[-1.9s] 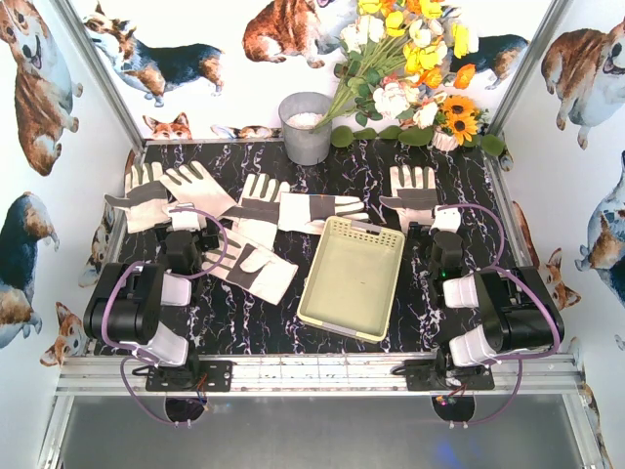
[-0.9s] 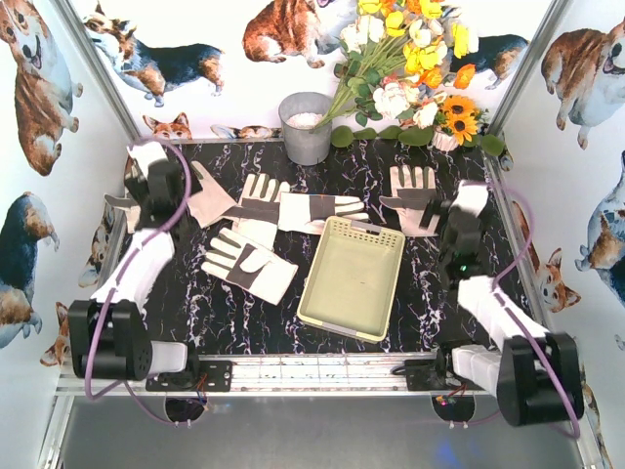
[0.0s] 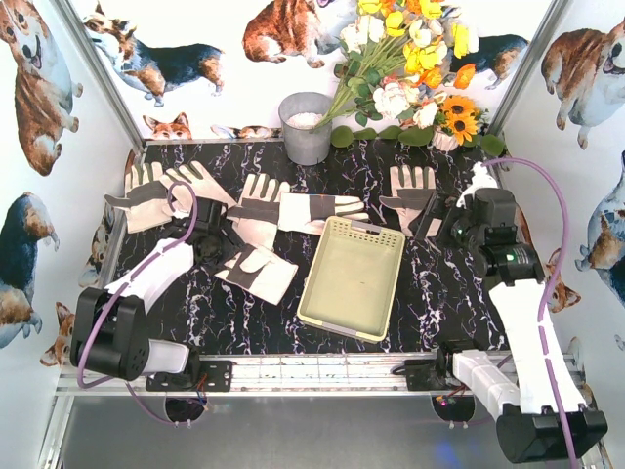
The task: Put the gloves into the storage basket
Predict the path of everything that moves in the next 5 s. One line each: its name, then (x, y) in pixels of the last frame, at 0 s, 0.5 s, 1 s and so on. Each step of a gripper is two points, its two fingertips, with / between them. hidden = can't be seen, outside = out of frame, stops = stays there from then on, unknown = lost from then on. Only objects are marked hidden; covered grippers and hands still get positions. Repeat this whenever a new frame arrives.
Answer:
white and grey work glove: (250, 267) (250, 267) (250, 268) (250, 270) (248, 273) (262, 270) (265, 267) (265, 268) (265, 247) (266, 224) (269, 209)
robot's left gripper: (229, 265)/(244, 251) (240, 268)/(249, 259) (244, 266)/(249, 261) (242, 266)/(242, 266) (247, 259)/(247, 259) (256, 249)/(256, 249) (263, 247)/(263, 247) (262, 245)/(262, 245) (243, 235)/(255, 221) (206, 233)/(227, 209) (230, 238)/(241, 218)
robot's right gripper: (410, 223)/(440, 230) (399, 212)/(428, 216) (392, 222)/(421, 222) (373, 224)/(401, 222) (318, 249)/(341, 235) (280, 265)/(299, 246) (274, 267)/(293, 246) (266, 271)/(277, 258) (264, 259)/(264, 259) (267, 226)/(267, 225) (266, 207)/(267, 207)

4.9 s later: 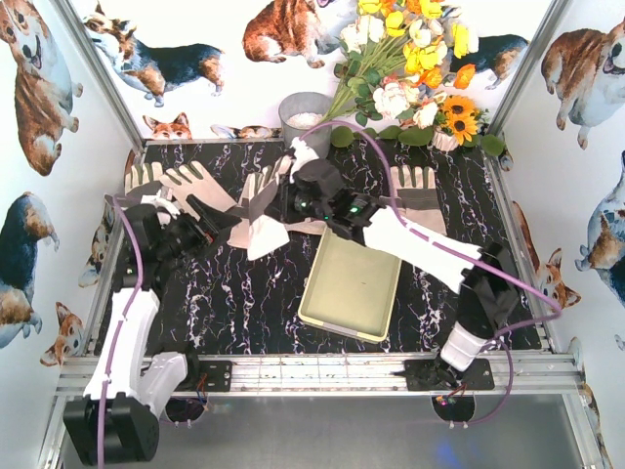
white and grey work glove: (269, 208) (269, 217) (270, 228) (261, 237) (259, 233) (253, 249) (257, 265) (278, 283) (279, 292) (270, 295) (267, 296)
pale green plastic basket: (352, 279) (352, 279) (352, 279) (352, 279) (352, 279) (352, 279) (355, 280) (365, 281) stops
robot's left gripper: (227, 238)/(240, 218) (242, 224)/(245, 205) (244, 215)/(245, 211) (243, 237)/(247, 222) (248, 236)/(249, 222) (243, 229)/(243, 229) (244, 262)/(244, 262) (278, 289)/(278, 289) (270, 291)/(270, 291) (255, 296)/(255, 296) (234, 299)/(250, 292)
robot's right gripper: (266, 210)/(267, 210) (265, 211)/(266, 211) (265, 227)/(266, 227) (258, 233)/(258, 233) (255, 229)/(256, 229) (266, 243)/(266, 243) (264, 275)/(265, 275) (302, 300)/(303, 300) (293, 297)/(293, 297) (290, 307)/(301, 305) (288, 295)/(306, 293)

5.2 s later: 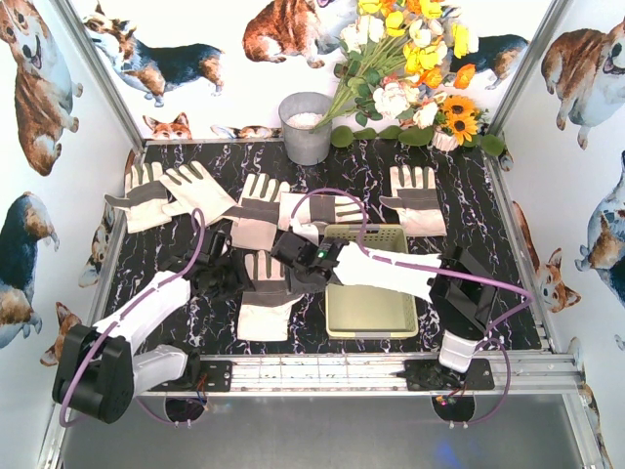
white and grey work glove: (257, 211) (257, 211) (257, 211) (257, 211) (257, 211) (257, 210) (258, 209) (259, 206) (250, 206) (242, 212) (256, 223)
robot's left gripper: (239, 296)/(254, 289) (244, 302)/(259, 296) (206, 240)/(226, 228) (224, 227)/(235, 217) (229, 215)/(237, 205) (227, 223)/(234, 214) (232, 212)/(235, 206) (236, 209)/(236, 209) (231, 195)/(231, 195) (230, 191)/(230, 191) (262, 218)/(262, 218)
robot's right gripper: (293, 290)/(305, 289) (300, 293)/(309, 292) (289, 269)/(310, 265) (325, 227)/(349, 227) (327, 222)/(350, 222) (321, 221)/(343, 221) (326, 222)/(347, 224) (330, 225)/(352, 226) (320, 221)/(342, 225) (282, 195)/(302, 210) (262, 187)/(283, 209)

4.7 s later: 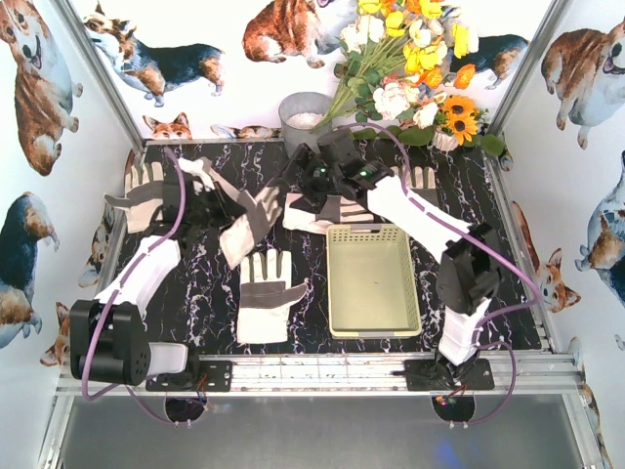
white and grey work glove: (252, 221) (259, 226) (267, 231) (274, 226) (281, 213) (288, 191) (287, 188) (284, 187) (279, 195) (273, 237) (268, 267)
robot's left gripper: (247, 209)/(247, 209) (268, 225)/(268, 225) (280, 228)/(280, 228) (281, 233)/(286, 232) (240, 225)/(265, 215) (253, 192)/(268, 181) (276, 178)/(278, 175) (267, 173)/(267, 173) (265, 179)/(265, 179) (257, 229)/(257, 229) (252, 276)/(252, 276)
robot's right gripper: (269, 185)/(289, 204) (264, 200)/(287, 221) (265, 220)/(286, 237) (278, 233)/(278, 233) (283, 212)/(284, 212) (293, 184)/(293, 184) (292, 185)/(292, 185) (295, 190)/(301, 195) (304, 198)/(304, 199) (293, 242)/(293, 243) (284, 284)/(284, 284)

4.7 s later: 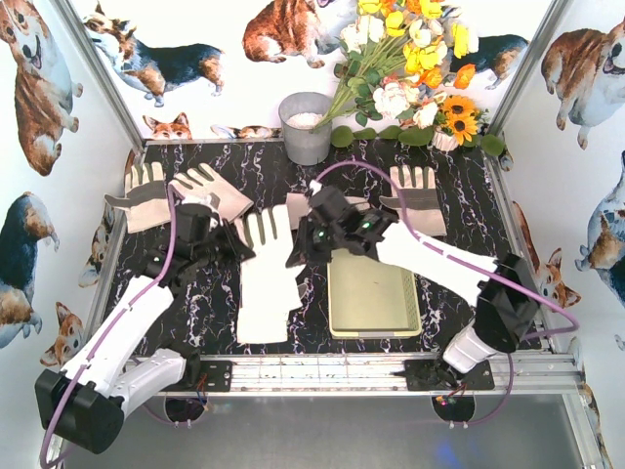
white and grey work glove: (270, 260) (267, 273) (264, 286) (262, 294) (262, 294) (261, 295) (264, 297) stops
robot's left gripper: (254, 253)/(254, 253) (251, 289)/(251, 289) (248, 293)/(248, 293) (249, 287)/(249, 287) (251, 287)/(251, 287) (248, 287)/(251, 287) (233, 278)/(243, 276) (254, 283)/(258, 282) (254, 290)/(257, 289) stops
robot's right gripper: (289, 264)/(289, 264) (283, 296)/(284, 296) (281, 303)/(281, 303) (280, 299)/(280, 299) (281, 299)/(281, 299) (282, 301)/(282, 301) (286, 304)/(286, 304) (284, 304)/(285, 304) (282, 302)/(291, 302) (295, 297)/(300, 297) (297, 292)/(299, 292)

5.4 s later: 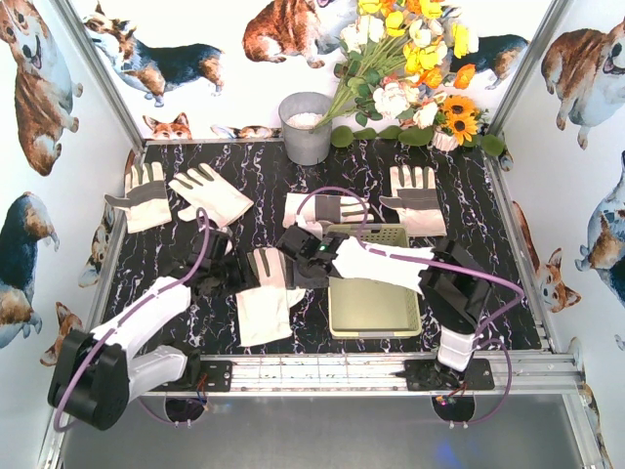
white and grey work glove: (266, 299) (266, 299) (266, 299) (265, 299) (262, 300) (262, 302) (286, 290) (319, 273) (365, 268) (376, 274) (374, 284)
white and grey work glove: (266, 296) (266, 296) (266, 296) (265, 296) (261, 297) (262, 299) (286, 287) (318, 271) (364, 265) (375, 271) (373, 281)
robot's left gripper: (244, 289)/(259, 284) (227, 287)/(250, 278) (228, 299)/(242, 291) (236, 295)/(244, 291) (241, 292)/(246, 289) (243, 292)/(246, 290) (254, 291)/(254, 291) (291, 265)/(291, 265) (346, 259)/(346, 259) (358, 262)/(358, 262) (354, 264)/(366, 260)
robot's right gripper: (293, 287)/(309, 286) (275, 285)/(306, 284) (281, 286)/(313, 286) (272, 289)/(301, 290) (263, 290)/(283, 292) (274, 297)/(275, 297) (280, 291)/(282, 291) (321, 265)/(322, 265) (374, 260)/(376, 260) (384, 263)/(386, 263) (381, 276)/(382, 276)

